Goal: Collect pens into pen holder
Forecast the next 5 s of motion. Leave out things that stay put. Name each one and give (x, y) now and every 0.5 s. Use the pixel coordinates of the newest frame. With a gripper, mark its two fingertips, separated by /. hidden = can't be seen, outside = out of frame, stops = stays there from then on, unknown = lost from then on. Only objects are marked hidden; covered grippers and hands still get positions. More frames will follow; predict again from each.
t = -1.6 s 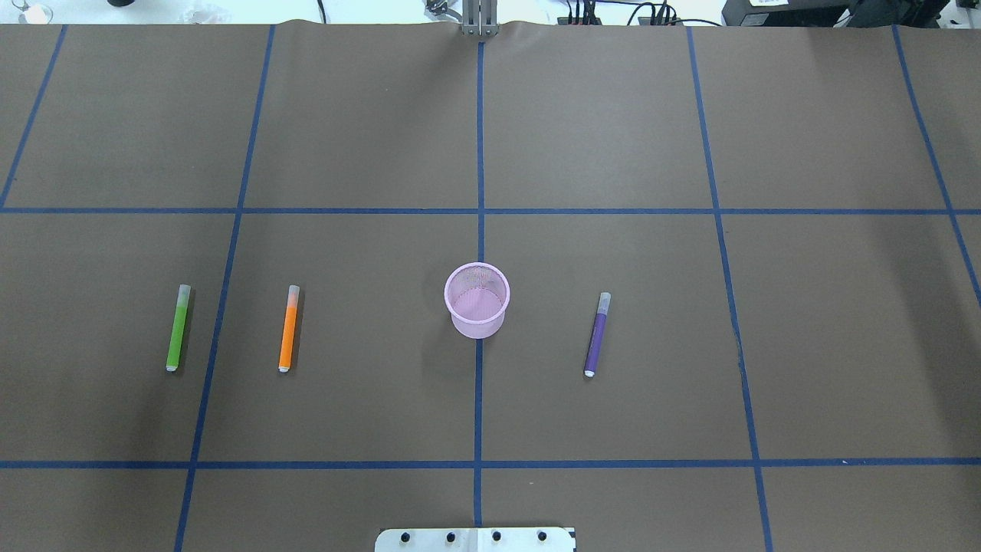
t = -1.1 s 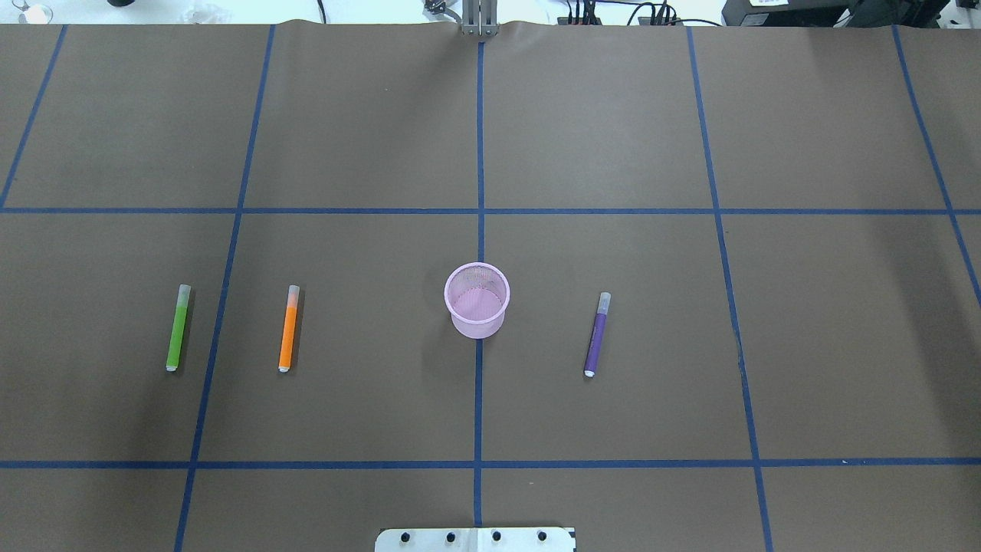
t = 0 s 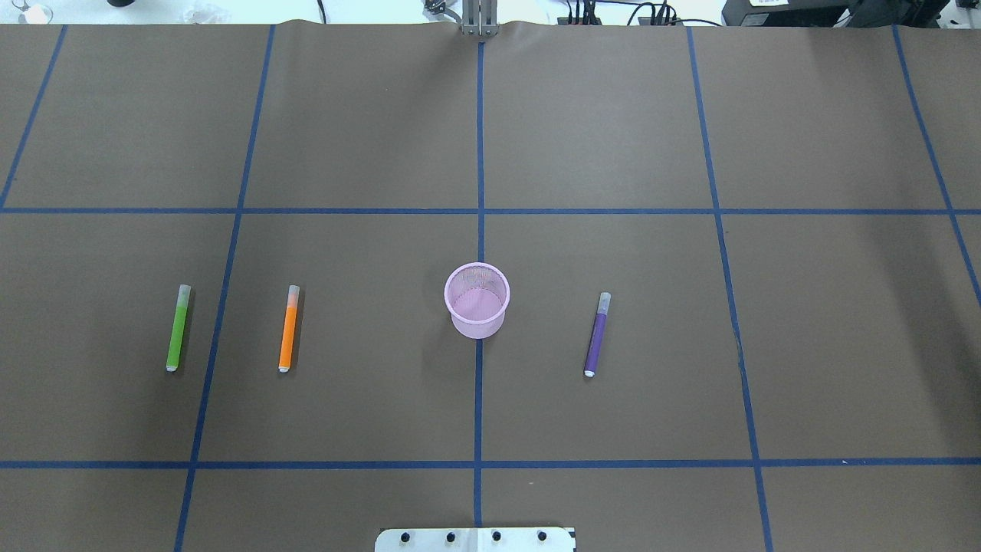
yellow pen: hidden hidden hidden hidden hidden hidden hidden (969, 216) (850, 160) (698, 157) (554, 191)
robot's right gripper: outside outside outside outside outside outside outside (966, 205)/(977, 203) (843, 136)/(852, 134) (657, 113)/(666, 111) (523, 159)/(533, 158)

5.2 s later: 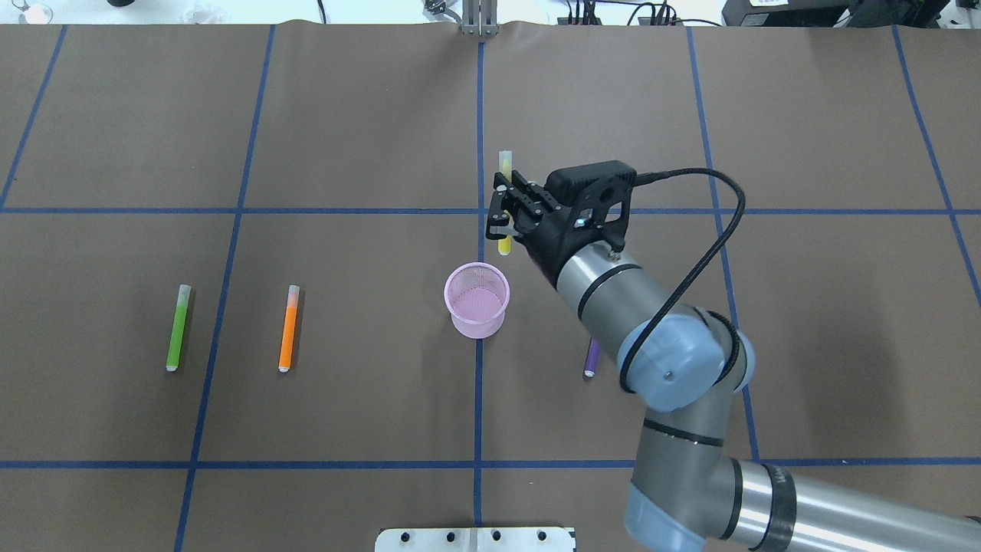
yellow pen: (504, 202) (490, 244) (480, 278) (477, 291) stops
robot's left gripper: outside outside outside outside outside/(42, 148) (97, 199)/(149, 207) (151, 259)/(201, 264) (162, 280)/(199, 284) (160, 290)/(189, 294) (169, 299)/(197, 303) (181, 302)/(191, 304)
robot's right gripper: (499, 180)/(511, 178) (479, 229)/(491, 227) (463, 246)/(500, 238) (451, 224)/(514, 211) (513, 170)/(573, 162) (620, 114)/(681, 116) (721, 89)/(784, 85) (737, 88)/(800, 82) stops

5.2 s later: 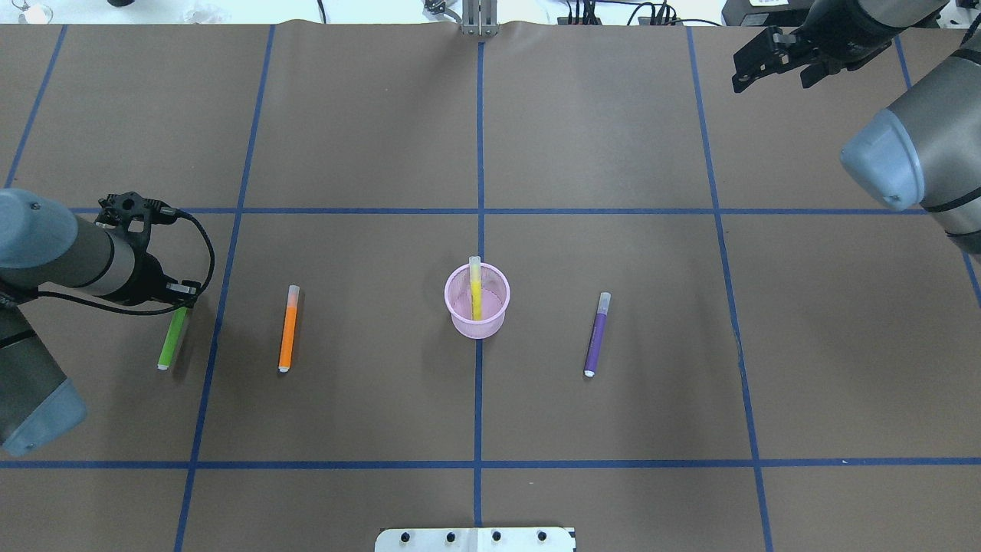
green pen: (175, 327) (223, 282) (317, 249) (406, 261) (469, 263) (481, 261) (489, 288) stops
robot's left gripper: (183, 300)/(193, 301) (226, 259)/(236, 261) (335, 207)/(344, 211) (438, 226)/(448, 231) (474, 230)/(483, 234) (484, 226)/(493, 230) (483, 226)/(496, 231) (470, 219)/(508, 236) (433, 208)/(479, 228) (293, 182)/(353, 204) (171, 142)/(234, 170)
robot's right gripper: (737, 87)/(801, 82) (738, 88)/(802, 83) (739, 90)/(802, 84) (739, 89)/(802, 83) (739, 88)/(802, 83) (739, 88)/(802, 83) (738, 89)/(802, 83) (736, 90)/(799, 85) (701, 115)/(766, 123) (663, 171)/(727, 184) (625, 238)/(685, 253)

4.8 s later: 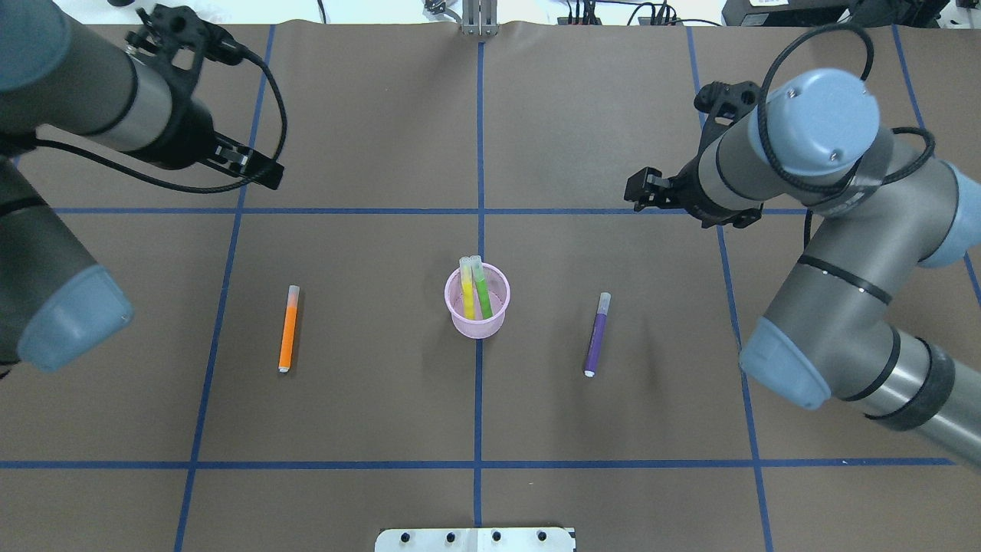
purple pen: (598, 334) (598, 334) (598, 334) (600, 335) (606, 336) (602, 299) (576, 240) (531, 209) (504, 240) hidden hidden
robot's left gripper: (215, 155)/(277, 181) (159, 138)/(222, 167) (158, 136)/(222, 166) (157, 135)/(222, 165) (157, 135)/(221, 166) (159, 139)/(223, 169) (163, 145)/(225, 174) (168, 147)/(229, 174) stops
robot's right gripper: (640, 206)/(702, 221) (612, 269)/(670, 285) (597, 310)/(647, 326) (599, 325)/(625, 332) (605, 327)/(617, 329) (606, 296)/(616, 299) (575, 222)/(586, 225) (529, 190)/(541, 193) (502, 217)/(514, 220) (492, 237)/(511, 240) (468, 229)/(532, 243)

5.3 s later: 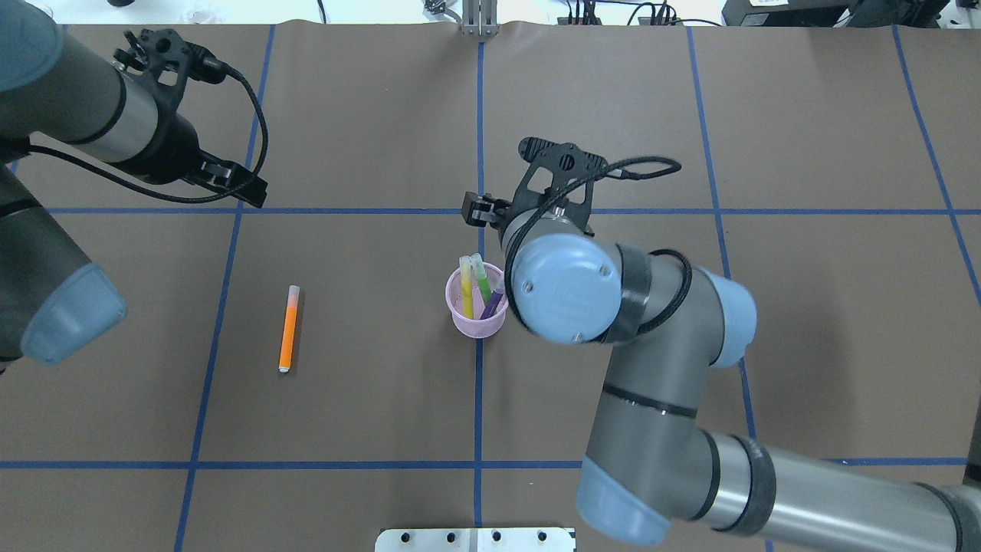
orange pen: (288, 328) (288, 328) (288, 328) (288, 328) (288, 328) (288, 328) (288, 328) (288, 328) (290, 324) (324, 300) (404, 250)
robot's left gripper: (200, 177)/(260, 199) (233, 232)/(294, 247) (255, 280)/(316, 290) (266, 295)/(323, 304) (277, 293)/(325, 301) (283, 297)/(313, 301) (282, 300)/(308, 303) (284, 302)/(304, 305) (291, 300)/(301, 301) (328, 268)/(339, 270) (405, 217)/(414, 220)
robot's right gripper: (490, 203)/(553, 220) (565, 145)/(630, 160) (682, 96)/(750, 101) (756, 85)/(823, 85) (781, 88)/(848, 86) stops

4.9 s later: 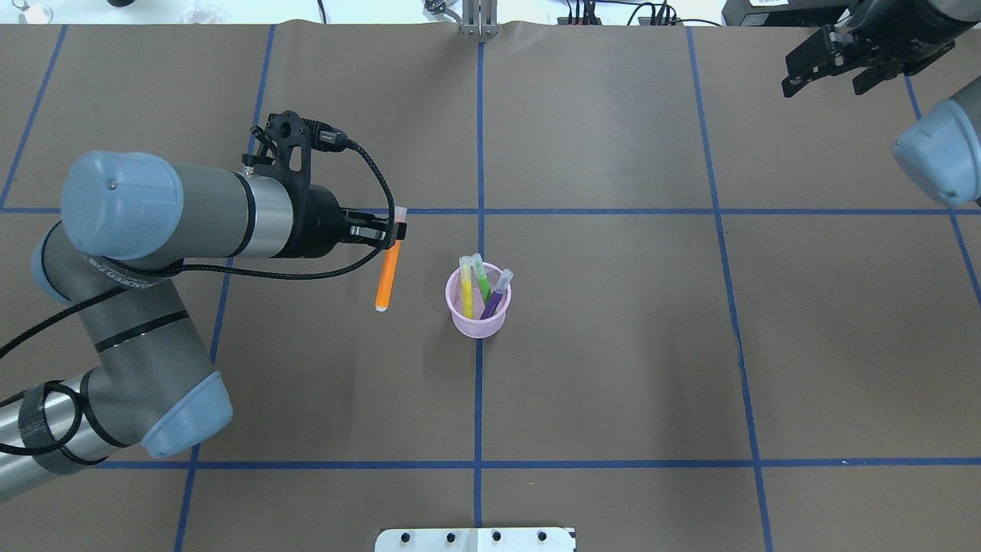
orange pen: (391, 259) (449, 226) (470, 248) (480, 282) (486, 295) stops
robot's left gripper: (392, 230)/(402, 232) (455, 190)/(463, 194) (472, 214)/(479, 219) (477, 230)/(486, 236) (454, 223)/(496, 253) (382, 218)/(423, 245) (214, 181)/(254, 207) (42, 162)/(85, 191) outside outside outside
robot's right gripper: (787, 91)/(854, 88) (789, 88)/(856, 85) (793, 85)/(859, 82) (793, 84)/(860, 82) (796, 83)/(863, 80) (842, 67)/(909, 60) (971, 87)/outside outside outside outside outside

